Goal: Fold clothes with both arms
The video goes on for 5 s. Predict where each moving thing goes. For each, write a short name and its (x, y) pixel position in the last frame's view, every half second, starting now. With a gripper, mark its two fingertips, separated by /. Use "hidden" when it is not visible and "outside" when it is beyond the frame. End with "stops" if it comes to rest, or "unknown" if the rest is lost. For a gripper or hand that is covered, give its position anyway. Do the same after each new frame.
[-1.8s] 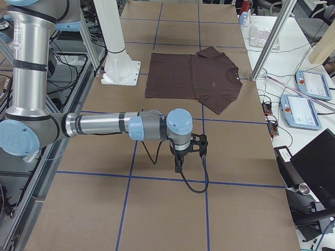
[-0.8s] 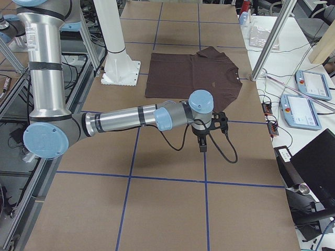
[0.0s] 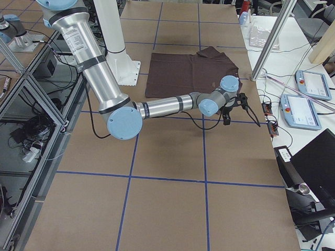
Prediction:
robot's left gripper: outside/(204, 0) outside/(207, 3) outside/(207, 3) outside/(208, 3) outside/(208, 3) outside/(208, 3) outside/(209, 2) outside/(209, 2) outside/(209, 2) (216, 7)/(214, 12) (212, 31)/(213, 36)
robot's right gripper: (222, 111)/(225, 125) (223, 104)/(224, 115) (218, 106)/(217, 117) (217, 108)/(217, 117) (217, 109)/(217, 116) (218, 108)/(218, 110) (220, 93)/(220, 93) (217, 78)/(217, 78) (213, 75)/(214, 78) (215, 71)/(216, 81) (217, 75)/(217, 85)

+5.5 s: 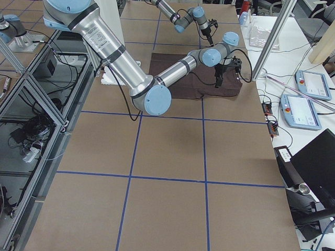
robot's left gripper: (210, 42)/(212, 47) (209, 45)/(211, 50) (210, 46)/(211, 49) (211, 48)/(211, 48) (214, 49)/(214, 49) (216, 59)/(216, 59) (213, 63)/(214, 65) (207, 59)/(209, 64) (197, 46)/(197, 50) (195, 41)/(194, 46) (195, 41)/(194, 45)
robot's right gripper: (216, 77)/(216, 87) (215, 77)/(216, 87) (215, 77)/(216, 87) (215, 77)/(216, 88) (215, 78)/(215, 89) (215, 79)/(215, 89) (215, 79)/(215, 90) (206, 85)/(206, 96) (179, 88)/(177, 99) (158, 85)/(156, 95) (152, 91)/(150, 100)

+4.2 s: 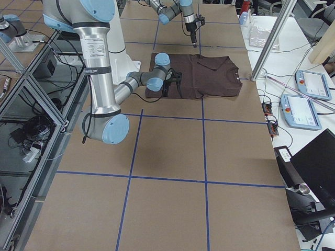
robot's left gripper: (195, 42)/(195, 47) (195, 41)/(194, 46) (195, 41)/(194, 46) (195, 41)/(194, 46) (195, 41)/(194, 45) (187, 39)/(188, 43) (165, 44)/(168, 48) (154, 51)/(157, 56) (154, 52)/(156, 56) (154, 53)/(156, 56) (155, 54)/(155, 54)
robot's right gripper: (167, 85)/(165, 96) (155, 88)/(153, 98) (150, 91)/(148, 100) (149, 92)/(147, 99) (148, 96)/(148, 96) (149, 92)/(148, 92) (150, 87)/(150, 87) (151, 85)/(151, 85) stops

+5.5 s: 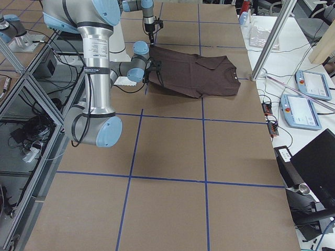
robot's left gripper: (153, 48)/(153, 48) (142, 38)/(142, 38) (152, 36)/(152, 36) (178, 38)/(178, 38) (197, 41)/(197, 41) (206, 44)/(206, 44) (207, 45)/(207, 45) (208, 46)/(208, 48) (205, 42)/(206, 47) stops
robot's right gripper: (148, 81)/(148, 82) (134, 76)/(134, 77) (150, 73)/(150, 73) (185, 77)/(185, 77) (206, 80)/(206, 81) (218, 83)/(218, 84) (220, 84)/(220, 84) (217, 83)/(218, 86) (201, 81)/(201, 92) (184, 90)/(183, 101) (180, 91)/(179, 100)

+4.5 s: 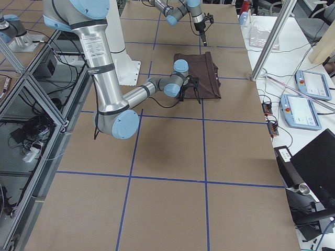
dark brown T-shirt: (197, 76) (194, 78) (190, 80) (185, 83) (175, 87) (165, 92) (160, 94) (160, 94) (160, 94) (163, 92) (175, 84)
robot's left gripper: (204, 41)/(205, 46) (204, 40)/(205, 45) (204, 41)/(205, 46) (204, 41)/(205, 46) (203, 41)/(204, 46) (191, 45)/(193, 49) (169, 55)/(174, 60) (161, 61)/(166, 65) (161, 64)/(165, 67) (163, 66)/(163, 66) (177, 60)/(177, 60)
robot's right gripper: (184, 90)/(183, 101) (180, 91)/(179, 100) (178, 95)/(178, 95) (156, 98)/(156, 98) (125, 97)/(125, 98) (143, 81)/(141, 92) (161, 72)/(159, 85) (164, 70)/(162, 83) stops

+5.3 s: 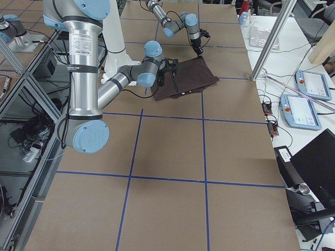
dark brown T-shirt: (183, 79) (189, 77) (195, 75) stops
robot's left gripper: (196, 57)/(196, 58) (220, 59)/(221, 59) (223, 59)/(225, 61) (217, 53)/(220, 58) (203, 45)/(205, 50) (191, 43)/(193, 48) stops
robot's right gripper: (165, 71)/(163, 84) (166, 72)/(164, 85) (167, 73)/(164, 86) (171, 75)/(169, 87) (173, 72)/(172, 82) (167, 76)/(166, 84) (165, 79)/(164, 87) (165, 82)/(163, 89) (164, 83)/(162, 90) (163, 86)/(162, 93) (164, 86)/(163, 92)

